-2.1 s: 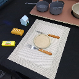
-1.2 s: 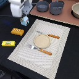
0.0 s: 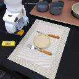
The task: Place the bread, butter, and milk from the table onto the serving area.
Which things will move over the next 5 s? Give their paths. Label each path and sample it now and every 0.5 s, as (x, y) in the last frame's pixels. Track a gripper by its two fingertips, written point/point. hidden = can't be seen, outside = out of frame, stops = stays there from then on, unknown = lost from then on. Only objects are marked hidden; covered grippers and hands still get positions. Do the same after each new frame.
golden bread loaf: (18, 32) (18, 32) (18, 32) (17, 32) (20, 32) (24, 29) (28, 27) (33, 30) (38, 34) (40, 37) (42, 40)
gripper: (17, 32)/(21, 25) (17, 34)/(21, 27) (17, 36)/(21, 29) (17, 36)/(20, 30) (18, 35)/(21, 31) (23, 30)/(26, 26) (29, 29)/(31, 25) (34, 33)/(36, 28) (38, 36)/(40, 31) (42, 40)/(45, 35) (43, 43)/(46, 38)

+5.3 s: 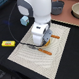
gripper: (42, 43)/(46, 36) (42, 40)/(47, 32) (33, 35)/(39, 26) (21, 34)/(29, 26) (9, 37)/(19, 29) (3, 41)/(13, 32) (6, 42)/(11, 33) (9, 45)/(10, 35) (10, 47)/(9, 38) (10, 48)/(9, 39) (10, 49)/(9, 40)

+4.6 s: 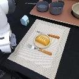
yellow butter pack: (8, 44) (8, 44) hidden hidden (11, 39) (16, 38) (22, 42) hidden hidden (34, 55) (34, 55)
gripper: (10, 49)/(9, 39) (10, 49)/(9, 40) (10, 47)/(10, 43) (9, 47)/(9, 43) (11, 41)/(11, 37) (17, 37)/(17, 32) (23, 44)/(24, 40) (29, 52)/(31, 47) (34, 56)/(35, 51) (33, 58)/(36, 51) (34, 61)/(38, 49)

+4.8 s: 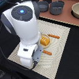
gripper: (33, 60)/(37, 50) (35, 58)/(40, 45) (32, 47)/(37, 35) (30, 39)/(34, 27) (31, 31)/(34, 21) (32, 24)/(35, 15) (31, 21)/(33, 13) (28, 17)/(29, 10) (25, 17)/(28, 11) (23, 18)/(28, 12) (24, 19)/(28, 13)

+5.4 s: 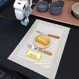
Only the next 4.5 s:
light blue milk carton: (25, 21) (25, 21) (28, 18) (32, 16) (36, 13) (41, 16) (45, 19) (48, 24) (48, 26) (48, 27)
gripper: (24, 20)/(28, 14) (24, 22)/(28, 16) (24, 22)/(27, 18) (29, 16)/(33, 12) (34, 15)/(38, 11) (39, 17)/(43, 13) (43, 21)/(48, 17) (45, 25)/(51, 22) (46, 28)/(51, 25) (46, 24)/(54, 20)

